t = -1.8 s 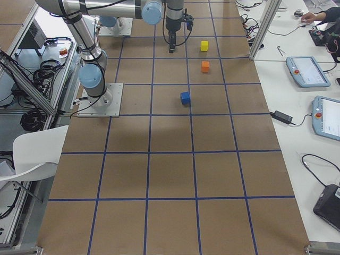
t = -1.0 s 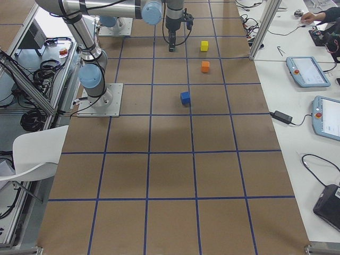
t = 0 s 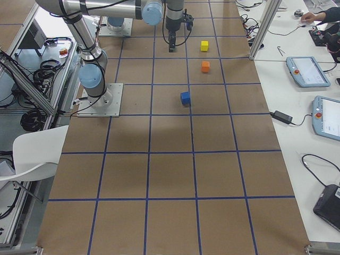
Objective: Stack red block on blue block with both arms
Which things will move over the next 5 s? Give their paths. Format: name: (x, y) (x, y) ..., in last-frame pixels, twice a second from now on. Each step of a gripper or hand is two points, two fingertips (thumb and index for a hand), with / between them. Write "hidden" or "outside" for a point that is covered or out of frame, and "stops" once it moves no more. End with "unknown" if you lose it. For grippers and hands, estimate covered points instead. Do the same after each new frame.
red block: hidden hidden hidden hidden (191, 39) (191, 48) (189, 50) (187, 53) stops
human hand on the left: outside outside outside outside outside (307, 4)/(304, 4) (306, 6)/(301, 7) (304, 8)/(299, 9) outside outside outside
robot's left gripper: (175, 9)/(177, 15) (175, 17)/(177, 22) (177, 19)/(178, 22) (188, 24)/(188, 27) (195, 37)/(195, 41) (195, 46)/(195, 50) (191, 49)/(191, 54) (189, 50)/(189, 55) (196, 40)/(196, 48) (199, 3)/(199, 10) outside

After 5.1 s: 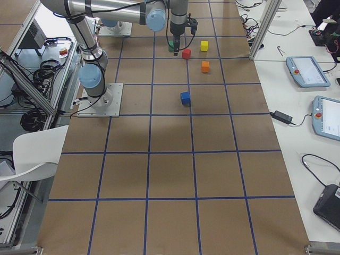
red block: (186, 54) (186, 54) (186, 54) (186, 54) (186, 54) (186, 54) (186, 54) (186, 54) (187, 52) (188, 50) (191, 48)
robot's right gripper: (176, 44)/(176, 55) (184, 45)/(183, 56) (189, 43)/(188, 53) (191, 39)/(189, 49) (190, 38)/(187, 48) (188, 41)/(185, 50) (187, 44)/(183, 53) (186, 47)/(182, 55) (187, 48)/(185, 54) (188, 46)/(186, 51) (192, 42)/(190, 47)

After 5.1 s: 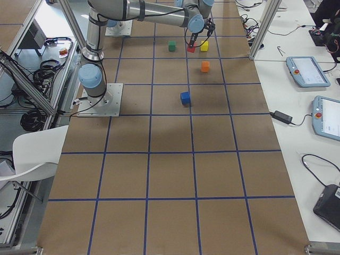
red block: (191, 48) (189, 57) (187, 66) (188, 79) (188, 83) (188, 87) (188, 91) stops
robot's right gripper: (192, 42)/(190, 47) (189, 47)/(188, 54) (187, 61)/(187, 68) (187, 73)/(189, 81) (188, 82)/(191, 90) (188, 85)/(190, 92) (187, 86)/(189, 93) (186, 87)/(188, 94) (186, 88)/(188, 95) (185, 88)/(187, 95) (185, 84)/(188, 96)

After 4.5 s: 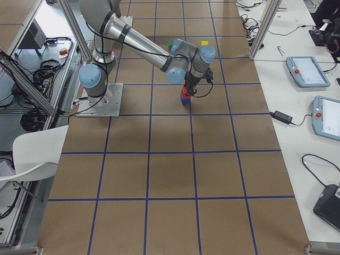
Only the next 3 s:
robot's right gripper: (185, 88)/(187, 95) (185, 84)/(188, 96) (187, 72)/(190, 85) (185, 50)/(187, 62) (180, 37)/(181, 48) (179, 37)/(177, 48) (178, 39)/(176, 49)

